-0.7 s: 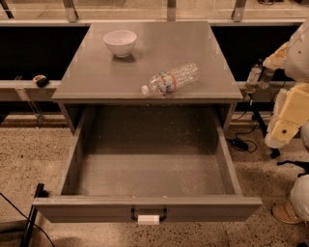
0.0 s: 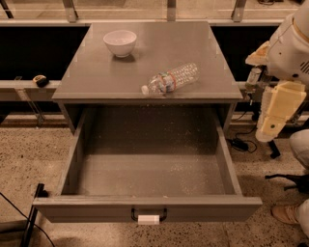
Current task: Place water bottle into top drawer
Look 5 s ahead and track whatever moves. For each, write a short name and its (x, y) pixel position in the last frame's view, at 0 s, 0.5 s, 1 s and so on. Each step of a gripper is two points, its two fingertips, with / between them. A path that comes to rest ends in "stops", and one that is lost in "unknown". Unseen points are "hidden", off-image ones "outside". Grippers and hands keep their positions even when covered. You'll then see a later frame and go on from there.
robot gripper: (246, 61)/(262, 139) (233, 63)/(258, 137) (221, 65)/(253, 135) (211, 53)/(248, 119) (203, 45)/(240, 103) (196, 41)/(231, 94) (187, 44)/(218, 93) (177, 50)/(205, 94) (171, 60)/(194, 95) (168, 70)/(184, 94) (168, 74)/(180, 94)

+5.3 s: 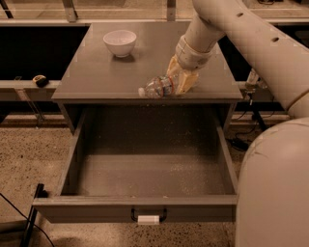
clear plastic water bottle: (169, 85) (172, 80) (181, 82) (178, 90) (176, 116) (174, 138) (171, 148) (168, 157) (167, 160) (168, 164) (168, 169)
robot gripper: (167, 75)/(178, 94) (173, 71)/(182, 91) (182, 72)/(187, 97) (180, 81)/(183, 104) (178, 108)/(179, 129) (177, 131)/(177, 150) (173, 141)/(174, 158) (170, 151)/(171, 167) (168, 154)/(170, 170) (169, 153)/(172, 176) (170, 147)/(176, 184)

